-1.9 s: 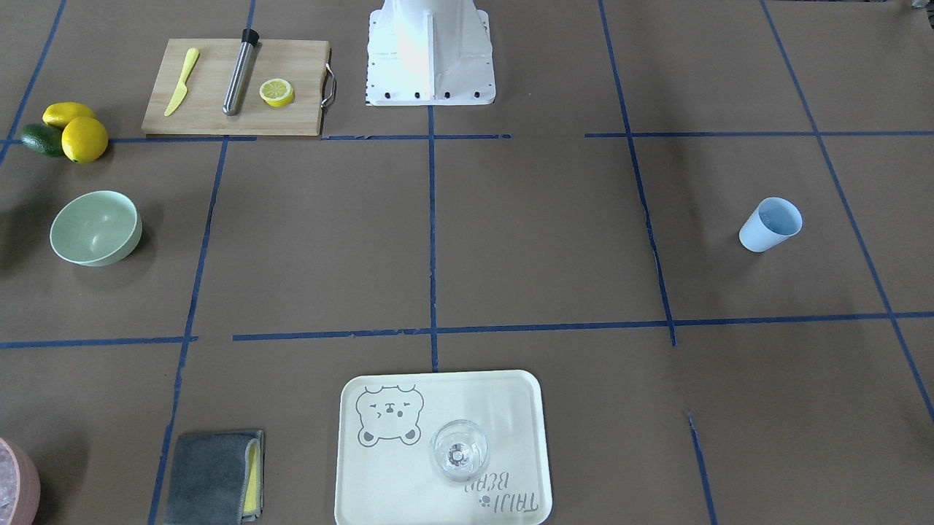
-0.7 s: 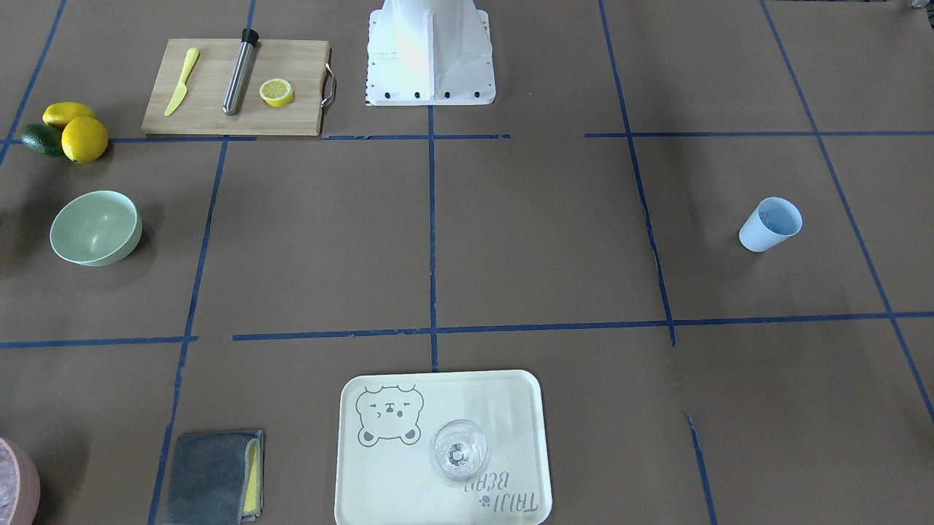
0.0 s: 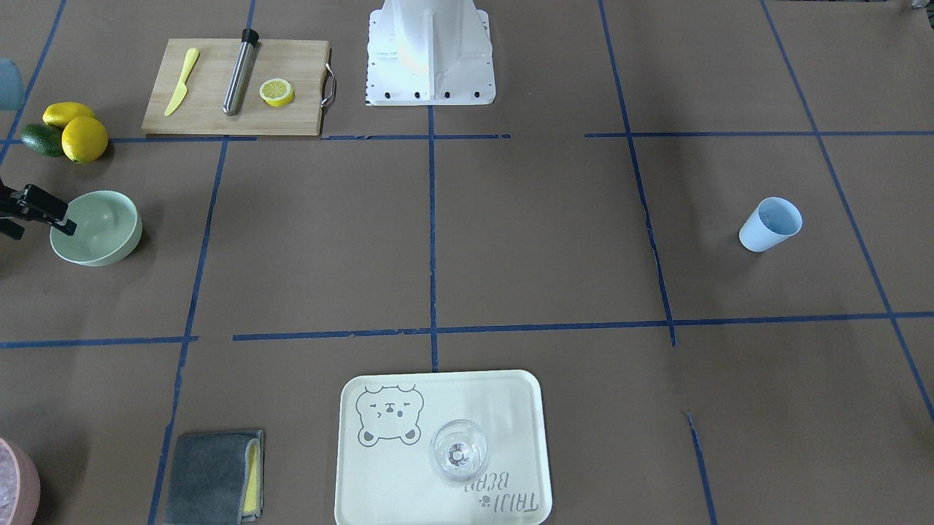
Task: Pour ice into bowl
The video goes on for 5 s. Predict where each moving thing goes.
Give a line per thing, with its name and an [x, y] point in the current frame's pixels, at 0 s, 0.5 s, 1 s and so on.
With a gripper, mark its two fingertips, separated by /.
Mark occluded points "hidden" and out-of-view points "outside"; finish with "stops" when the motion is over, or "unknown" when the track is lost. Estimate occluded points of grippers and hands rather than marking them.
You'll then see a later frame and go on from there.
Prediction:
pale green bowl: [96, 227] [103, 224] [110, 220] [116, 216] [205, 215] [345, 208] [437, 215] [503, 226] stops
robot's left gripper: outside outside outside outside outside outside outside outside/[924, 158] outside/[920, 167] [907, 218]/[852, 195] [840, 206]/[798, 189]
robot's right gripper: [74, 231]/[26, 235] [86, 229]/[44, 231] [79, 233]/[64, 233] [90, 224]/[88, 224] [168, 219]/[166, 219] [317, 214]/[315, 214] [435, 209]/[433, 209] [470, 224]/[467, 224] [488, 219]/[453, 214] [431, 218]/[381, 209] [378, 223]/[326, 221]

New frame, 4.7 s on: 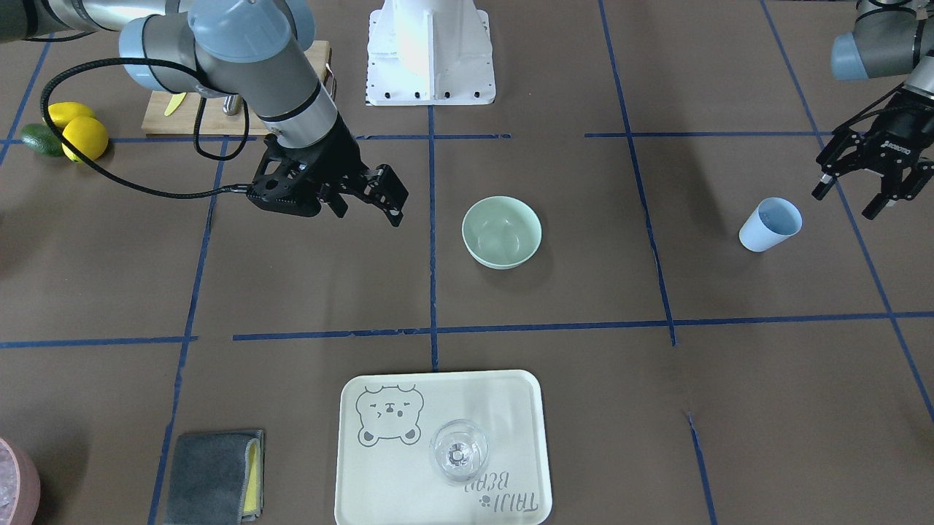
robot's left gripper: [870, 217]/[820, 199] [827, 202]/[786, 188] [820, 193]/[777, 182] [805, 191]/[762, 183] [799, 201]/[755, 195] [776, 214]/[731, 209] [789, 220]/[741, 217] [781, 225]/[734, 224] [789, 233]/[741, 233] [790, 243]/[742, 244] [785, 247]/[741, 249]
robot's right gripper: [400, 222]/[349, 214] [374, 223]/[321, 223] stops

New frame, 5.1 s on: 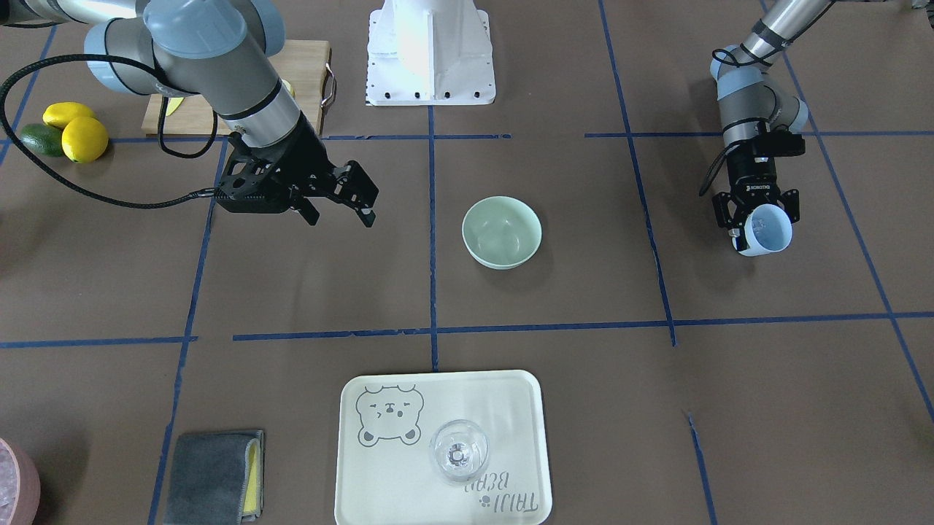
light blue cup: [763, 230] [708, 212] [652, 193] [606, 189] [569, 200] [552, 208] [551, 215] [556, 215] [565, 213] [581, 209] [643, 205]
robot's left gripper: [778, 249]/[741, 251] [730, 238]/[691, 234] [666, 214]/[626, 209] [585, 213]/[553, 210] [555, 219]/[538, 221] [549, 223]/[548, 227] [543, 231]/[552, 234] [538, 231]/[553, 232] [545, 231]/[553, 232] [588, 228]/[564, 225] [626, 224]/[587, 222]
robot's right gripper: [371, 223]/[319, 222] [371, 223]/[320, 221] [364, 226]/[313, 224] [343, 239]/[292, 234] [335, 244]/[285, 238] stops

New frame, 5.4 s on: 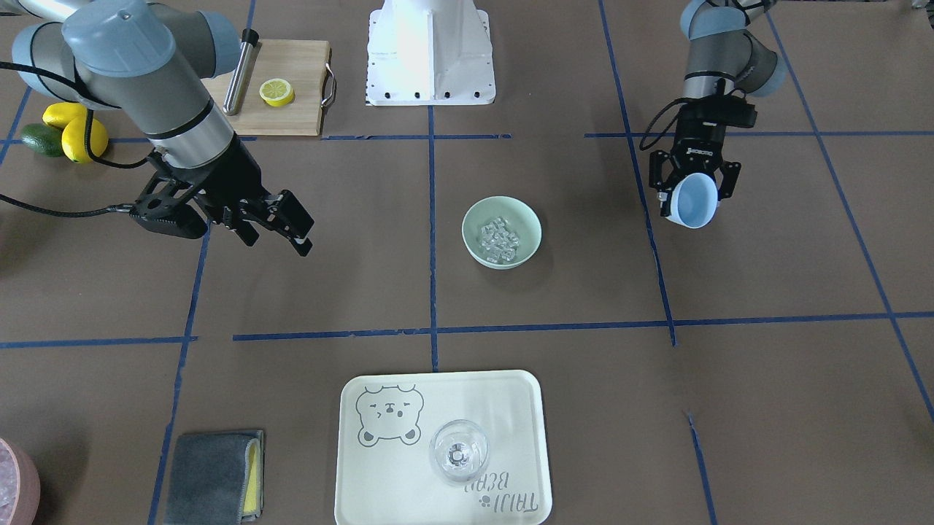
light blue cup: [692, 201] [740, 205] [785, 209] [780, 215] [775, 221] stops
robot's left gripper: [696, 224]/[660, 219] [790, 225]/[753, 223] [800, 231]/[765, 231] [795, 240]/[760, 241] [791, 243]/[757, 244] [791, 243]/[756, 244] [789, 239]/[746, 239] [786, 232]/[739, 230] [785, 210]/[738, 203] [792, 180]/[745, 168] [823, 162]/[776, 144]
robot's right gripper: [310, 251]/[261, 242] [232, 260]/[183, 249] [191, 254]/[141, 244] [190, 254]/[141, 244] [192, 254]/[142, 244] [193, 254]/[143, 244] [195, 253]/[145, 243] [197, 252]/[147, 243] [201, 251]/[152, 242] [201, 251]/[152, 242] [253, 239]/[206, 229]

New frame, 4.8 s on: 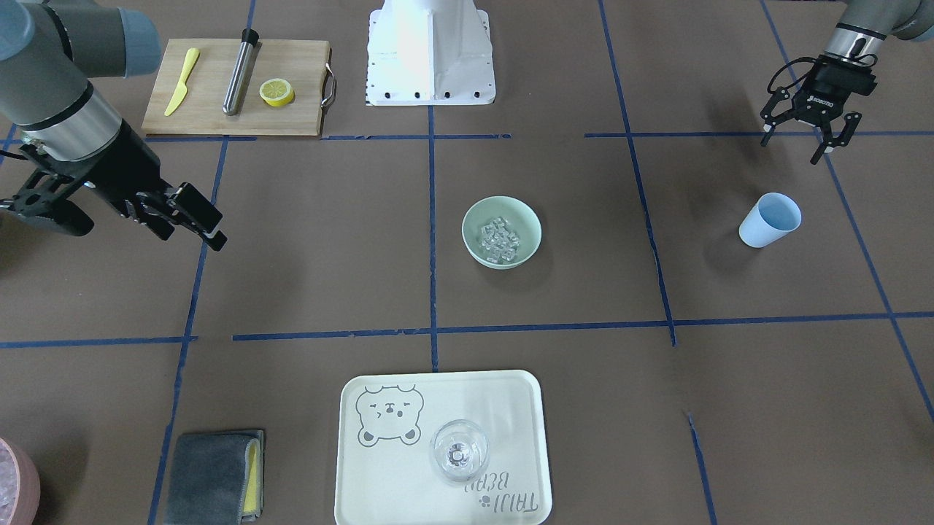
pale green bowl: [502, 232] [502, 232] [502, 232] [502, 232] [502, 232] [502, 232] [488, 229] [458, 224] [326, 217] [216, 215] [170, 220]
clear ice cubes: [499, 241] [499, 241] [499, 241] [499, 241] [499, 241] [499, 241] [487, 238] [461, 233] [338, 225] [234, 222] [188, 227]
robot's left gripper: [810, 165]/[763, 148] [843, 167]/[795, 147] [892, 196]/[837, 174] outside/[874, 200] outside/[880, 201] stops
robot's right gripper: [222, 246]/[174, 237] [327, 217]/[280, 209] [433, 189]/[386, 183] [507, 216]/[460, 206] [501, 230]/[453, 220] [493, 226]/[451, 217] [476, 226]/[470, 225] [441, 222]/[438, 222] [298, 210]/[296, 209] [149, 213]/[146, 213] [96, 218]/[94, 218]

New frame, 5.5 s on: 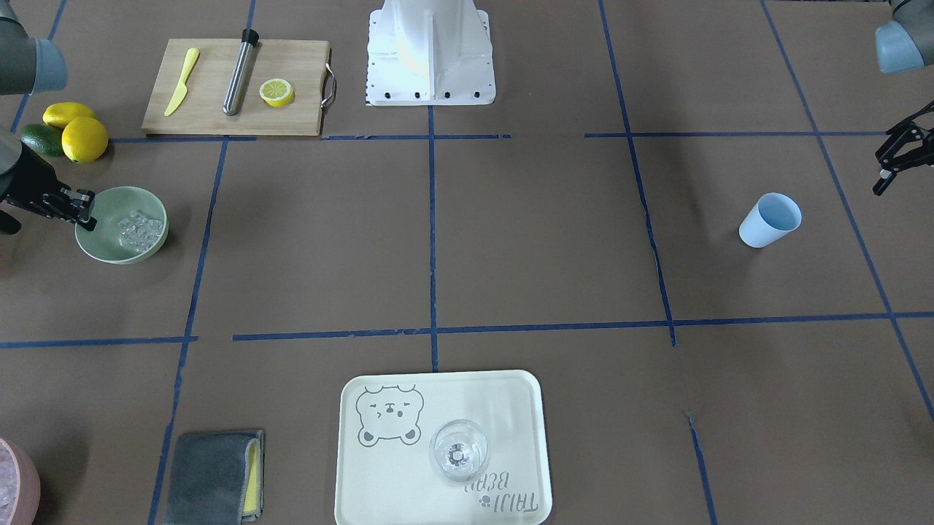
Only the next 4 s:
robot's left gripper: outside/[879, 194] outside/[879, 193] outside/[881, 194] outside/[902, 187] outside outside outside stops
robot's right gripper: [94, 226]/[92, 226] [91, 230]/[75, 229] [40, 226]/outside outside outside outside outside outside outside

